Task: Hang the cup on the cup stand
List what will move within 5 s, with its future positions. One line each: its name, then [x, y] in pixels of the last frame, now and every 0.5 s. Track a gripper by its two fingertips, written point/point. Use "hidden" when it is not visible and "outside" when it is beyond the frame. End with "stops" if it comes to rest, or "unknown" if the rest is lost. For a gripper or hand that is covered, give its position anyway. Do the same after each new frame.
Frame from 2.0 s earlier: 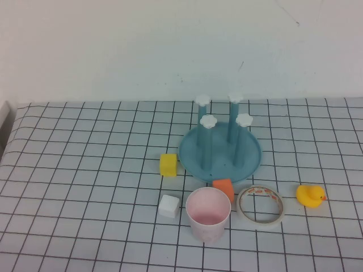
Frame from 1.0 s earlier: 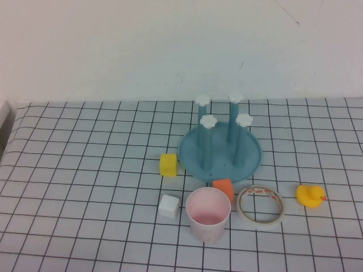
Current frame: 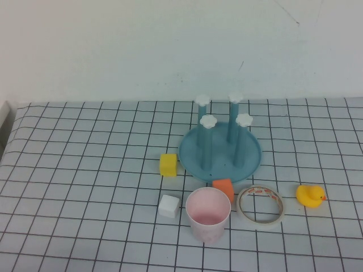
pink cup: [208, 215] [208, 215] [208, 215] [208, 215] [208, 215] [208, 215] [206, 197] [204, 174] [195, 162] [159, 193] [159, 153]
robot's left gripper: outside outside outside [35, 171]/[35, 171] [134, 171]/[134, 171] [182, 188]/[198, 201] [188, 200]/[211, 215] [199, 211]/[200, 212] [188, 140]/[189, 141] [144, 166]/[145, 167] [141, 118]/[142, 118]

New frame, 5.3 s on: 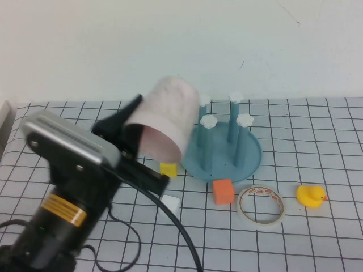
pink cup: [164, 119] [199, 146] [202, 148] [199, 145] [193, 140] [183, 133] [183, 133] [180, 129] [178, 122] [195, 69] [213, 55]
robot's left gripper: [149, 104]/[150, 104] [186, 127]/[187, 127] [186, 127]/[187, 127] [182, 124]/[183, 125] [178, 122]/[179, 122] [167, 114]/[168, 114] [169, 114]/[170, 115] [168, 111]/[171, 113] [157, 106]/[183, 120] [115, 119]/[144, 135] [78, 186]/[78, 186]
robot's right gripper: outside outside outside/[355, 188] [294, 122]/[295, 153] [274, 113]/[277, 146] [185, 101]/[201, 136] [172, 100]/[189, 135] [171, 92]/[185, 122] [168, 91]/[183, 119] [175, 28]/[199, 36] [205, 34]/[237, 23]

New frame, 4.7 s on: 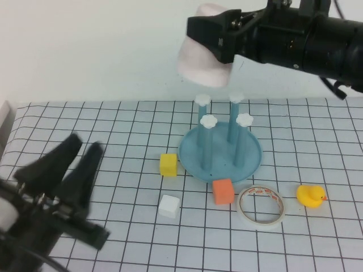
pink cup: [206, 46] [217, 60] [207, 77] [205, 86] [207, 94] [208, 104] [209, 115] [203, 116] stops
robot's left gripper: [85, 140]/[102, 146] [75, 199]/[75, 199] [80, 230]/[81, 231] [86, 243]/[86, 243] [89, 251]/[89, 251] [89, 252]/[90, 252] [89, 252]/[90, 252] [67, 266]/[68, 267] outside stops
robot's right gripper: [192, 23]/[221, 20] [197, 48]/[227, 37] [185, 66]/[211, 57] [184, 78]/[210, 69] [190, 79]/[215, 70] [182, 80]/[208, 71] [180, 74]/[204, 67] [211, 23]/[211, 23] [287, 87]/[287, 87] outside outside

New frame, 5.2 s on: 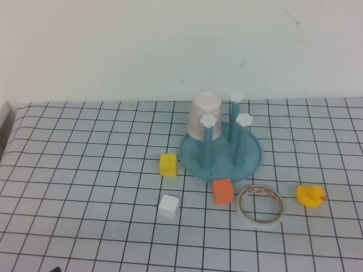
robot's left gripper: outside outside outside outside outside outside [28, 262]/[28, 262] outside outside stops

